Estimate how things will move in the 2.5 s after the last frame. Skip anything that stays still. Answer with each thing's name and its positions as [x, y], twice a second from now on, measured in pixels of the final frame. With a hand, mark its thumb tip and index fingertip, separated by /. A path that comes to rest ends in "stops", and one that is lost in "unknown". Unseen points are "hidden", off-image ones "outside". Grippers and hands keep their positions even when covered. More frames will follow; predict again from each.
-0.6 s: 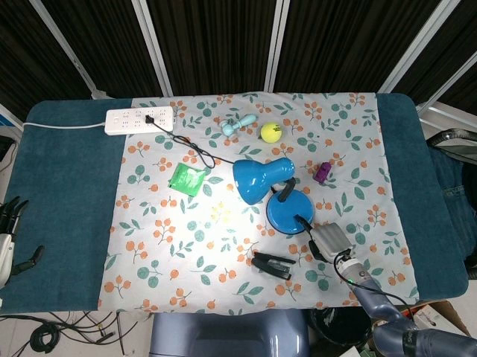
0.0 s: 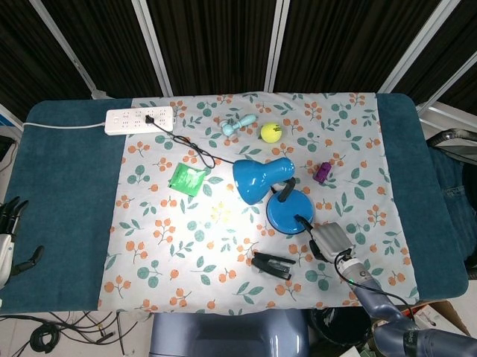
right robot hand: [311, 241]/[296, 216] [311, 241]/[295, 216] [311, 240]/[295, 216] [310, 239]/[295, 216] [313, 229]/[300, 203] [364, 225]/[362, 182]

